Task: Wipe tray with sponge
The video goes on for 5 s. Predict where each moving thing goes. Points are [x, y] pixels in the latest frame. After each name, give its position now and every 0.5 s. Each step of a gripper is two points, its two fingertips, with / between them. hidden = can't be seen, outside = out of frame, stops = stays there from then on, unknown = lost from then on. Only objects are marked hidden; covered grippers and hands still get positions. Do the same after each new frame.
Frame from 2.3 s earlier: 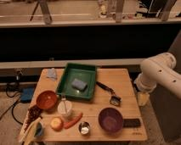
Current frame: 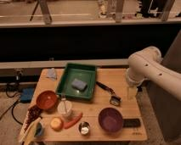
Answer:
robot's right gripper: [129, 98]/[124, 78] [123, 96]/[118, 76] [119, 94]/[114, 75] [114, 92]/[109, 73] [112, 91]/[105, 73] [108, 90]/[101, 73] [103, 90]/[95, 73] [99, 90]/[90, 74] [98, 89]/[89, 75] [97, 83]/[94, 78] [99, 79]/[98, 78]

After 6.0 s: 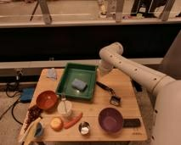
robot's right gripper: [101, 76]/[100, 75] [99, 76]/[95, 71] [95, 81]/[85, 68] [91, 83]/[84, 69] [87, 86]/[82, 72] [83, 87]/[78, 75] [82, 90]/[78, 81] [78, 85]/[77, 83] [79, 84]/[79, 83] [78, 84]/[78, 83] [77, 84]/[77, 83]

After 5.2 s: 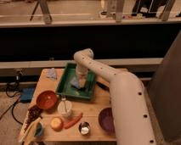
blue-gray sponge: [77, 84] [78, 82] [79, 79] [74, 81] [75, 83] [77, 82] [80, 81] [77, 81] [73, 84] [76, 87] [80, 85]
robot's right gripper: [78, 84]/[78, 83] [80, 83]/[80, 82] [80, 80]/[80, 79] [76, 81]/[76, 81] [74, 86]/[74, 85] [78, 87]/[78, 86] [83, 82]/[83, 82] [78, 81]/[78, 80] [74, 85]/[74, 84] [77, 88]/[77, 88] [85, 86]/[84, 85]

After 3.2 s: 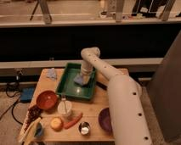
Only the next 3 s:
blue-gray sponge: [81, 80] [74, 82] [73, 87] [79, 87] [80, 84] [78, 81] [73, 84]
robot's right gripper: [82, 81]/[82, 80] [76, 81]/[75, 80] [74, 87]/[74, 87] [81, 88]/[81, 87] [85, 84]/[84, 83] [80, 82]/[79, 81] [75, 84]/[74, 84]

